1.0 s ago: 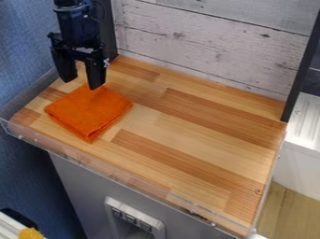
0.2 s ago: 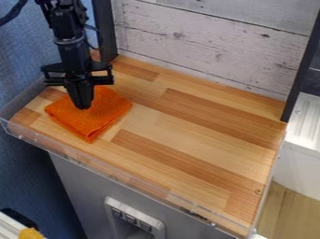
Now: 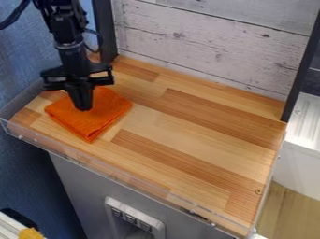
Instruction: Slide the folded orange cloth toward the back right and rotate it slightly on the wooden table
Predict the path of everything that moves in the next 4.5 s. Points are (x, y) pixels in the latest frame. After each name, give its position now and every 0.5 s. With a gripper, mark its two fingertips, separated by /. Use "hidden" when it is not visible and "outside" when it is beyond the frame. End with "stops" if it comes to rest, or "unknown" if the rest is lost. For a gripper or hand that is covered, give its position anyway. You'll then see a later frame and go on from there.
folded orange cloth: (89, 110) (89, 111) (89, 112) (99, 101) (109, 96) (112, 96) (116, 96) (119, 96) stops
black robot gripper: (82, 111)/(86, 110) (80, 114)/(85, 113) (81, 120)/(86, 119) (90, 109)/(95, 108) (97, 100)/(102, 100) (94, 89)/(106, 93) (92, 79)/(111, 86) (90, 69)/(116, 79) (85, 69)/(112, 79) (79, 71)/(106, 80)

